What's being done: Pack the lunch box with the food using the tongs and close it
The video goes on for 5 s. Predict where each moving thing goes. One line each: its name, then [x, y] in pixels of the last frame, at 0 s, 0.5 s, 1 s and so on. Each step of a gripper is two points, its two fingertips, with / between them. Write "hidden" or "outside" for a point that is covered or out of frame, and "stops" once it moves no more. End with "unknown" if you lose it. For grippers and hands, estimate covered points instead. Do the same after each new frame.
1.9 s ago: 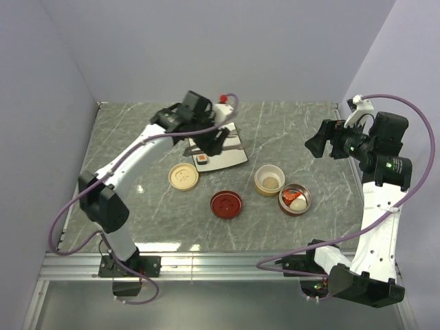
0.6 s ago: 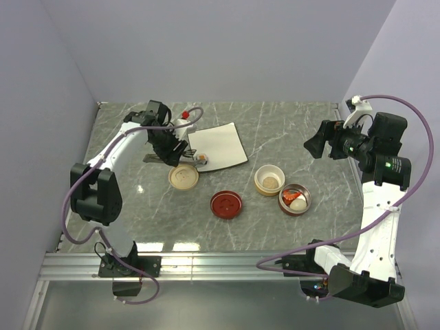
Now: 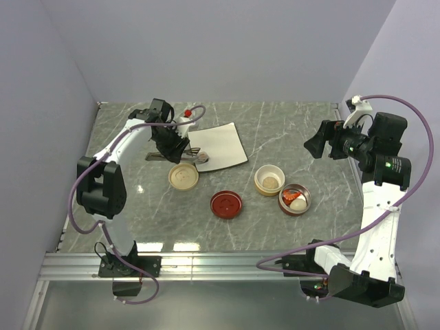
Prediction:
metal tongs: [176, 156] [183, 153] [219, 151] [236, 161] [238, 168] [238, 172] [238, 172] [238, 168] [217, 146] [184, 133] [162, 146]
sushi roll piece: [202, 157] [209, 153] [249, 150] [267, 161] [268, 169] [268, 175] stops
robot's left gripper: [173, 156]/[180, 163] [178, 156]/[183, 161] [215, 150]/[219, 156] [234, 161]/[238, 168] [237, 168]/[241, 175] [239, 172]/[242, 178] [238, 170]/[242, 178] [238, 167]/[244, 178] [228, 148]/[235, 156] [161, 131]/[170, 134] [136, 152]/[146, 153]
robot's right gripper: [306, 143]/[329, 141] [306, 143]/[329, 141] [306, 143]/[329, 141] [306, 143]/[329, 141] [306, 143]/[329, 141] [306, 143]/[330, 141] [306, 143]/[330, 141] [306, 144]/[330, 141] [306, 144]/[330, 141] [306, 145]/[330, 142] [304, 153]/[326, 150]

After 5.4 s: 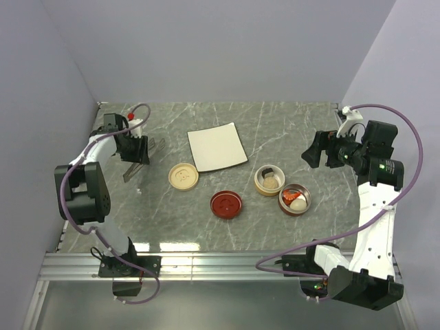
metal tongs: [143, 158] [151, 141] [152, 152] [153, 156] stops
red round lid: [226, 204] [226, 204] [226, 204] [226, 204] [226, 204] [226, 204] [226, 204] [227, 204] [229, 200] [224, 195] [224, 183]
robot's left gripper: [139, 161]/[149, 163] [148, 143]/[156, 146] [145, 156]/[155, 161] [142, 155]/[158, 164] [170, 146]/[179, 167] [204, 193]/[201, 214] [217, 206]/[212, 220] [219, 212]/[215, 220] [222, 208]/[220, 213] [220, 210]/[220, 210] [222, 201]/[222, 201]
robot's right gripper: [303, 154]/[325, 151] [303, 155]/[325, 152] [303, 155]/[325, 152] [303, 160]/[325, 156] [302, 161]/[323, 156] [301, 164]/[322, 159] [300, 165]/[322, 160] [301, 166]/[323, 162] [301, 166]/[323, 162] [301, 168]/[323, 163] [291, 165]/[309, 160]

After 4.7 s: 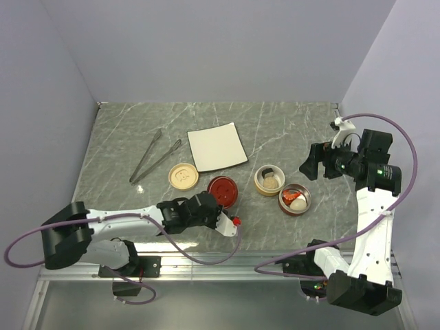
red round lid: [223, 192] [225, 178] [232, 162] [236, 151] [234, 143] [231, 139] [222, 131] [215, 127] [210, 124] [207, 124] [203, 123]
robot's left gripper: [218, 208]/[218, 208] [222, 197]/[222, 197] [231, 182]/[231, 182] [237, 170]/[237, 170] [236, 161]/[236, 161] [235, 158]/[235, 158] [222, 142]/[222, 142] [219, 139]/[219, 139] [217, 136]/[217, 136] [211, 133]/[211, 133] [207, 130]/[207, 130]
robot's right gripper: [301, 168]/[322, 163] [282, 160]/[293, 159] [258, 156]/[258, 154] [246, 145]/[243, 153] [237, 139]/[231, 148] [235, 137]/[230, 146] [242, 139]/[242, 133] [234, 142]/[233, 137] [222, 125]/[217, 134] [212, 118]/[207, 127] [209, 121]/[206, 127]

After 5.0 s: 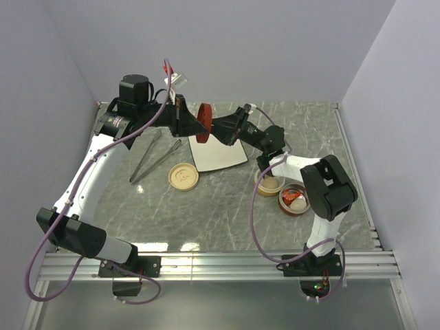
red round lid: [203, 123] [201, 125] [198, 127] [199, 129] [222, 133] [274, 168] [309, 197] [303, 197] [299, 196] [296, 197] [295, 198]
robot's left gripper: [207, 130]/[207, 130] [204, 131]/[204, 131] [203, 133]/[203, 133] [200, 134]/[203, 137] [182, 127]/[191, 132] [169, 126]/[185, 135] [168, 129]/[184, 141] stops
robot's right gripper: [209, 121]/[206, 128] [208, 123]/[206, 125] [205, 125]/[204, 127] [205, 129]/[205, 129] [231, 129]/[231, 129] [280, 167]/[280, 167] [311, 193]/[311, 193] [304, 191]/[304, 191] [299, 191]/[299, 191] [296, 193]/[296, 193] [296, 194]/[296, 193]

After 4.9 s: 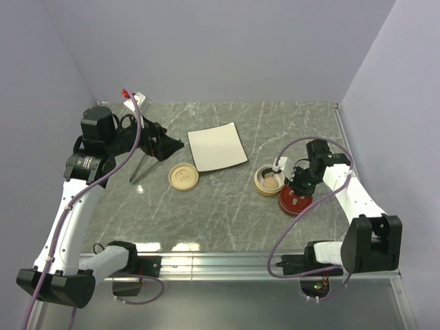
red round lid: [295, 198] [295, 198] [295, 198] [295, 198] [296, 201] [297, 203] [298, 203] [298, 203] [298, 203] [295, 203] [282, 208]
red steel-lined container with food: [294, 199] [294, 199] [294, 199] [294, 199] [296, 203] [297, 205] [297, 205] [297, 205] [297, 205] [294, 205] [281, 210]
robot's right gripper: [296, 194]/[296, 193] [296, 195]/[296, 193] [296, 195]/[296, 194] [295, 196]/[296, 195] [297, 199]/[297, 198] [297, 195]/[297, 194] [298, 201]/[298, 200] [299, 199]/[299, 199] [298, 200]/[298, 200] [296, 200]/[296, 200] [282, 205]/[282, 204]

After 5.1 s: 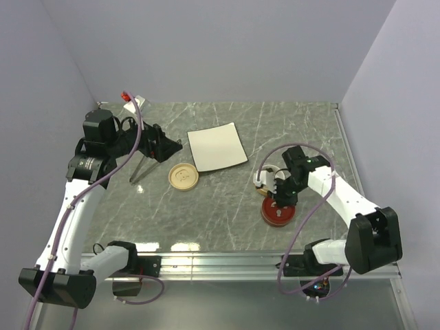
red round lid: [278, 210] [253, 224] [239, 229] [238, 229] [238, 223] stops
red steel-lined container with food: [278, 212] [253, 226] [239, 231] [238, 231] [238, 225] stops
cream round lid: [184, 177] [184, 177] [184, 177] [184, 177] [184, 177] [184, 177] [184, 177] [184, 177] [185, 175] [190, 165] [204, 142]
robot's left gripper: [165, 134]/[182, 145] [164, 134]/[181, 143] [161, 133]/[178, 141] [161, 133]/[178, 142] [161, 135]/[178, 144] [162, 156]/[174, 170] [178, 181]/[177, 198] [182, 187]/[180, 195] [182, 190]/[182, 192] [190, 178]/[190, 178] [205, 157]/[205, 157]
robot's right gripper: [278, 207]/[278, 206] [252, 221]/[252, 220] [237, 226]/[237, 225] [234, 230]/[234, 220] [235, 223]/[236, 208] [245, 179]/[254, 159] [261, 171]/[273, 160] [267, 169]/[279, 160] [268, 169]/[279, 160] [263, 161]/[273, 155] [251, 144]/[256, 142]

